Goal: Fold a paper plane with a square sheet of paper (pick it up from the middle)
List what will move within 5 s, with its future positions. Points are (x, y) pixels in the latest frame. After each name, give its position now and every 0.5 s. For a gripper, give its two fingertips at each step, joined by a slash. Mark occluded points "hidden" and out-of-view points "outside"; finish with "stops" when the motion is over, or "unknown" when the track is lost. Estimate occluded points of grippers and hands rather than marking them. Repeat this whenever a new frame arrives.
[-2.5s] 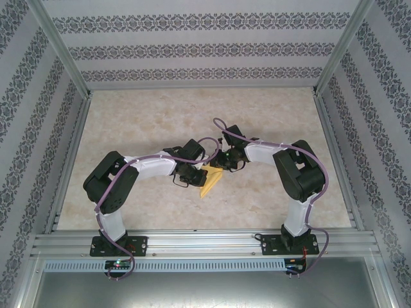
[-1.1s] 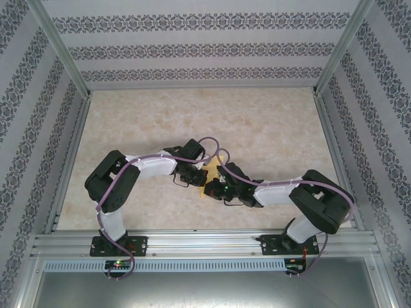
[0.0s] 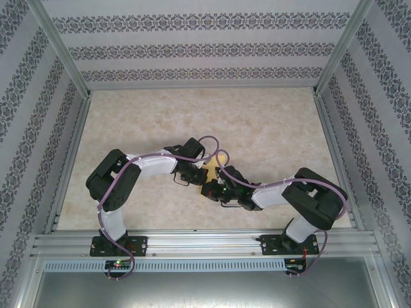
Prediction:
robot's right gripper: (201, 191)/(201, 191) (203, 192)/(203, 192) (210, 180)/(210, 180) (209, 185)/(209, 185) (212, 175)/(212, 175) (213, 179)/(213, 179) (218, 175)/(218, 175) (220, 168)/(220, 168) (220, 172)/(220, 172) (221, 172)/(221, 172) (217, 167)/(217, 167)

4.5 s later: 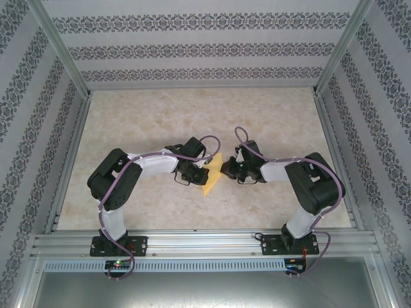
robot's left gripper: (204, 183)/(205, 183) (204, 183)/(205, 183) (199, 181)/(203, 182) (209, 181)/(209, 181) (210, 194)/(210, 194) (207, 196)/(207, 196) (207, 194)/(207, 194) (207, 193)/(208, 193) (199, 199)/(199, 199) (207, 186)/(208, 186) (202, 191)/(203, 191)
robot's right gripper: (221, 171)/(221, 171) (217, 167)/(217, 167) (214, 174)/(214, 174) (214, 174)/(214, 174) (214, 174)/(214, 174) (214, 174)/(214, 174) (214, 174)/(214, 174) (215, 174)/(215, 174) (214, 174)/(214, 174) (214, 174)/(214, 174) (213, 169)/(215, 170)

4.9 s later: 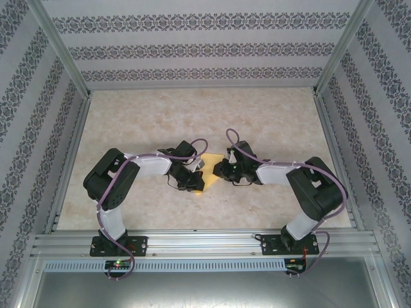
robot's left gripper: (202, 191)/(203, 191) (202, 191)/(202, 191) (201, 191)/(202, 191) (201, 187)/(202, 187) (200, 178)/(201, 178) (197, 179)/(198, 179) (197, 180)/(198, 180) (195, 177)/(199, 177) (193, 187)/(201, 191) (193, 183)/(200, 187) (194, 183)/(197, 185)
robot's right gripper: (214, 172)/(216, 174) (205, 180)/(205, 180) (215, 171)/(216, 171) (220, 162)/(225, 165) (213, 173)/(219, 176) (215, 171)/(223, 176) (208, 172)/(215, 176) (207, 175)/(209, 176) (207, 173)/(207, 173) (206, 171)/(207, 172) (208, 168)/(211, 171)

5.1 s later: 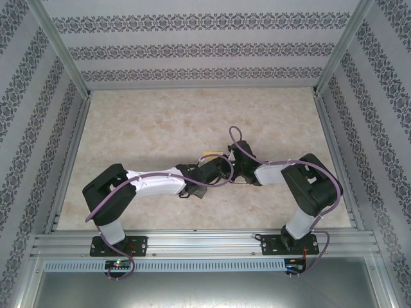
robot's right gripper: (209, 167)/(212, 170) (210, 167)/(210, 167) (209, 166)/(210, 166) (209, 167)/(210, 167) (212, 162)/(218, 166) (212, 168)/(214, 169) (200, 167)/(201, 167) (199, 166)/(200, 167) (200, 166)/(201, 167) (201, 165)/(202, 166) (198, 163)/(199, 164)

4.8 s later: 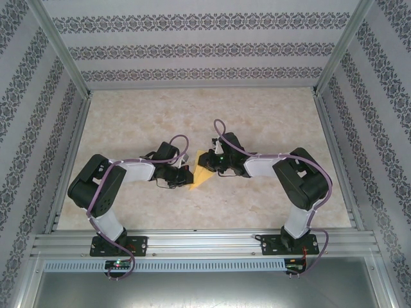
robot's left gripper: (193, 182)/(194, 182) (193, 183)/(194, 183) (192, 182)/(194, 181) (193, 180)/(193, 180) (192, 180)/(192, 180) (192, 180)/(193, 180) (193, 181)/(194, 181) (192, 186)/(194, 185) (195, 188)/(195, 188) (192, 191)/(192, 190) (191, 191)/(192, 191)

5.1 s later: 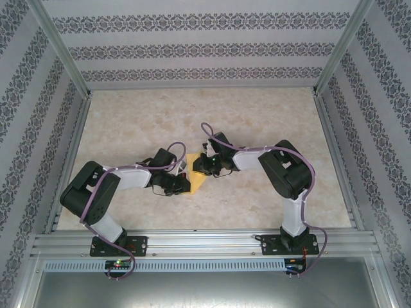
robot's left gripper: (191, 191)/(191, 191) (193, 191)/(193, 191) (196, 194)/(196, 194) (187, 182)/(190, 181) (196, 182)/(197, 181) (197, 186)/(197, 186) (194, 187)/(195, 187) stops
robot's right gripper: (193, 170)/(195, 171) (193, 171)/(195, 172) (193, 172)/(195, 172) (194, 172)/(195, 172) (194, 172)/(195, 172) (194, 171)/(195, 172) (198, 174)/(199, 175) (196, 167)/(197, 167) (198, 168)/(199, 168) (209, 153)/(211, 154) (197, 161)/(198, 162)

